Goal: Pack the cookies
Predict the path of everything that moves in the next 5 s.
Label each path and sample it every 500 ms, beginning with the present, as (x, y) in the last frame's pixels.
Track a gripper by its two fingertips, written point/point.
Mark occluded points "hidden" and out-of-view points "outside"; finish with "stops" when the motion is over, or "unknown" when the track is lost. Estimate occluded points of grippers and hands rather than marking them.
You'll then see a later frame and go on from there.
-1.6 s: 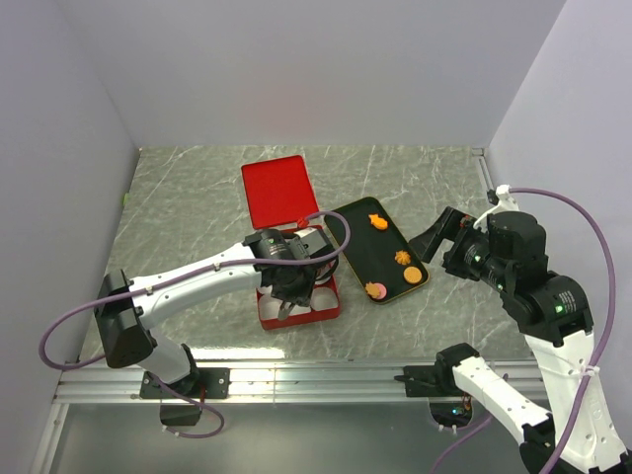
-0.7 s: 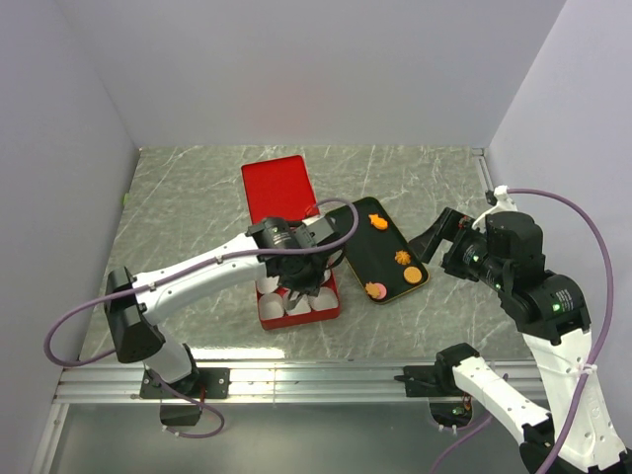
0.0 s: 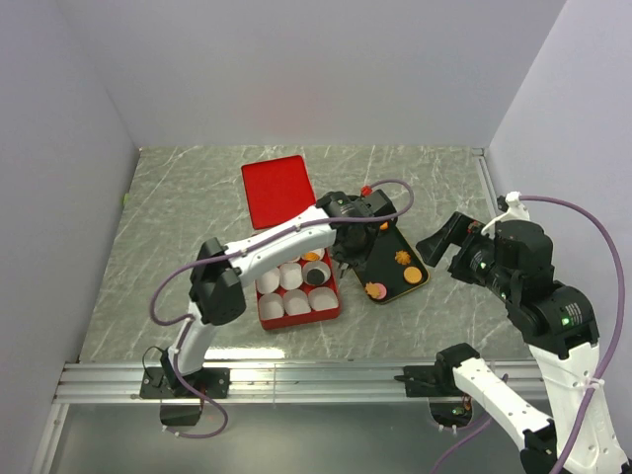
orange fish-shaped cookie: (378, 221) (378, 221) (379, 221) (382, 220) hidden hidden (320, 228) (291, 248) (290, 257) (294, 263) (294, 270)
metal tongs: (360, 252) (364, 249) (366, 247) (363, 247) (354, 247) (343, 243) (311, 252) (273, 276) (270, 285) (274, 292) (277, 291)
robot's left gripper: (344, 263)/(357, 268) (350, 262)/(364, 267) (353, 258)/(366, 263) (354, 256)/(365, 260) (339, 261)/(349, 265) (329, 254)/(340, 258) (301, 258)/(313, 261) (259, 292)/(271, 294) (258, 299)/(270, 301) (262, 303)/(274, 306) (262, 303)/(277, 307)
robot's right gripper: (419, 244)/(453, 257) (421, 249)/(455, 262) (419, 249)/(454, 261) (419, 248)/(454, 260) (414, 246)/(449, 259) (413, 244)/(448, 257) (413, 240)/(447, 253) (406, 240)/(438, 253) (404, 245)/(435, 258) stops

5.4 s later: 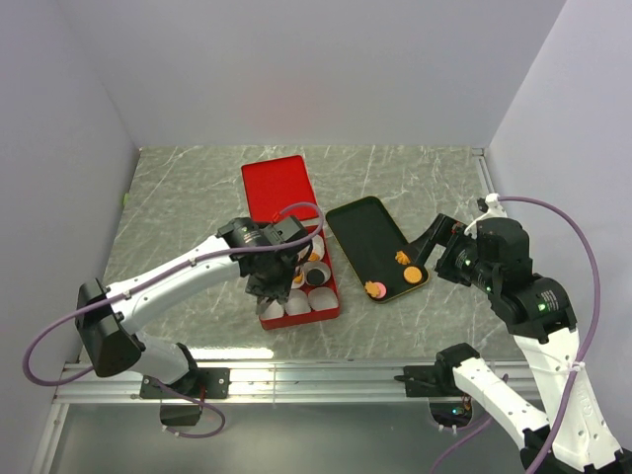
orange flower-shaped cookie: (372, 289) (372, 289) (372, 289) (372, 289) (372, 289) hidden hidden (360, 271) (290, 254) (264, 258) (265, 271)
metal tongs: (279, 287) (298, 271) (331, 284) (353, 295) (354, 297) (354, 298) (349, 294) (341, 288) (271, 281) (247, 288) (249, 294)
robot's left gripper: (265, 297)/(281, 301) (284, 284)/(299, 288) (326, 297)/(342, 305) (335, 303)/(350, 313) (336, 305)/(351, 315) (339, 306)/(351, 315) (344, 307)/(350, 312) (340, 299)/(347, 303) (249, 286)/(258, 288) (236, 303)/(244, 304) (241, 306)/(250, 308)
robot's right gripper: (406, 248)/(437, 261) (407, 247)/(440, 260) (413, 250)/(446, 263) (415, 252)/(448, 265) (415, 252)/(448, 265) (415, 251)/(448, 265) (416, 252)/(450, 265) (416, 252)/(450, 265) (412, 252)/(446, 265) (409, 250)/(443, 262) (409, 249)/(443, 261)

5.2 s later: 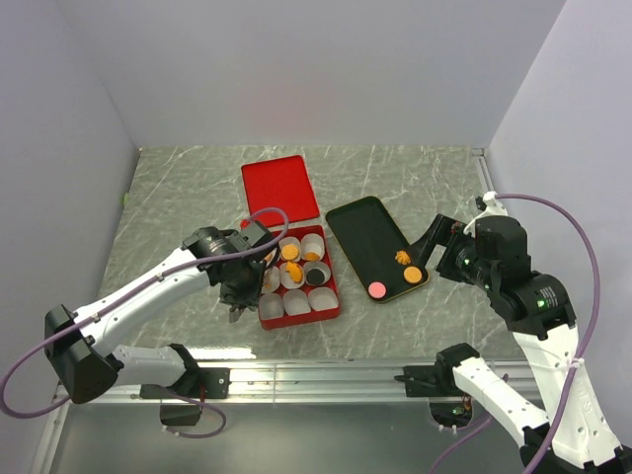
pink round cookie: (377, 290) (377, 290) (377, 290) (377, 290) (377, 290) (377, 290) hidden hidden hidden (371, 254) hidden
metal tongs: (251, 295) (257, 279) (295, 266) (357, 271) (369, 279) (367, 293) (365, 300) (365, 299) (365, 291) (322, 286) (292, 304)
robot's left gripper: (241, 306)/(254, 308) (250, 289)/(261, 291) (289, 278)/(300, 281) (346, 283)/(356, 288) (349, 295)/(362, 303) (346, 305)/(358, 314) (344, 308)/(359, 319) (346, 309)/(356, 317) (347, 301)/(357, 307) (301, 288)/(313, 293) (274, 320)/(286, 325)
robot's right gripper: (409, 249)/(443, 260) (410, 249)/(443, 261) (411, 249)/(445, 261) (415, 252)/(449, 264) (417, 253)/(452, 265) (419, 256)/(454, 269) (421, 258)/(456, 271) (421, 258)/(456, 271) (420, 257)/(455, 270) (415, 258)/(449, 271) (410, 258)/(442, 271)

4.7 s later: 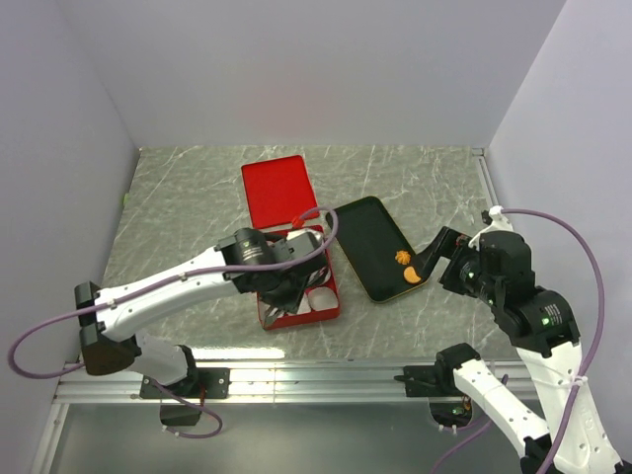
metal tongs: (294, 297) (290, 309) (272, 320) (259, 328) (254, 331) (257, 326) (262, 321) (325, 294) (376, 273) (381, 267) (385, 267)
robot's left gripper: (281, 303)/(293, 308) (279, 322)/(290, 327) (264, 326)/(276, 330) (244, 335)/(257, 338) (239, 338)/(254, 342) (238, 337)/(255, 342) (249, 325)/(266, 330) (309, 290)/(324, 296) (359, 282)/(372, 290) (366, 274)/(380, 281) (370, 277)/(382, 284)

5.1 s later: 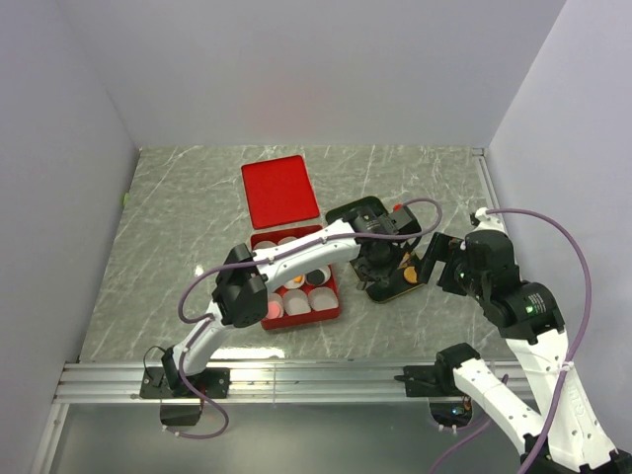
orange swirl cookie: (403, 258) (403, 258) hidden hidden hidden (359, 226) (327, 243) (302, 280) (297, 294) (302, 300) (302, 303)
metal tongs: (386, 268) (381, 276) (374, 280) (371, 279) (369, 270) (346, 257) (296, 275) (270, 310) (268, 321) (272, 322) (274, 313)
robot's left gripper: (370, 278)/(382, 285) (367, 284)/(379, 291) (358, 288)/(369, 296) (355, 288)/(367, 296) (354, 287)/(363, 293) (338, 257)/(348, 262) (282, 280)/(294, 285) (254, 325)/(265, 329) (258, 331)/(269, 335) (260, 330)/(274, 335) (253, 328)/(268, 334)
robot's right gripper: (418, 267)/(454, 276) (418, 266)/(455, 276) (419, 266)/(455, 276) (418, 266)/(454, 276) (418, 264)/(454, 274) (430, 227)/(465, 241) (425, 236)/(460, 249) (419, 243)/(455, 255) (420, 249)/(455, 261) stops

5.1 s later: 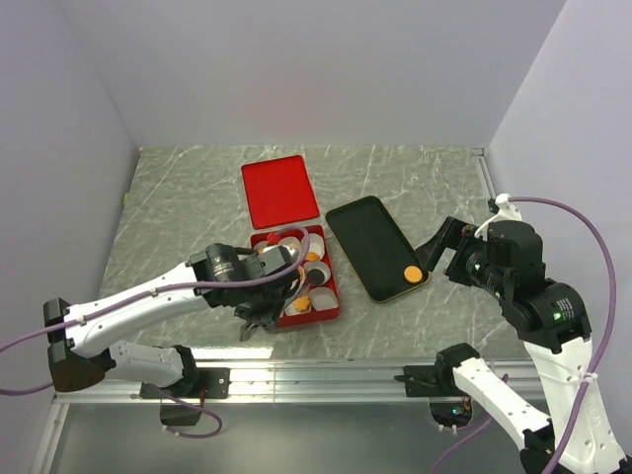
metal tongs: (274, 309) (326, 287) (369, 287) (379, 289) (382, 292) (384, 293) (388, 295) (386, 298) (380, 297) (372, 280) (365, 264)
robot's left gripper: (259, 319)/(274, 325) (312, 294)/(325, 301) (350, 293)/(362, 302) (354, 300)/(364, 309) (362, 299)/(372, 309) (364, 299)/(376, 309) (369, 300)/(381, 311) (370, 305)/(379, 313) (363, 304)/(372, 312) (350, 288)/(359, 295) (340, 265)/(350, 271)
robot's right gripper: (418, 250)/(453, 262) (426, 247)/(463, 259) (429, 250)/(466, 262) (431, 250)/(468, 262) (431, 250)/(468, 262) (434, 249)/(472, 262) (429, 252)/(467, 263) (428, 252)/(465, 263) (425, 237)/(463, 249) (426, 234)/(462, 246) (437, 231)/(473, 242)

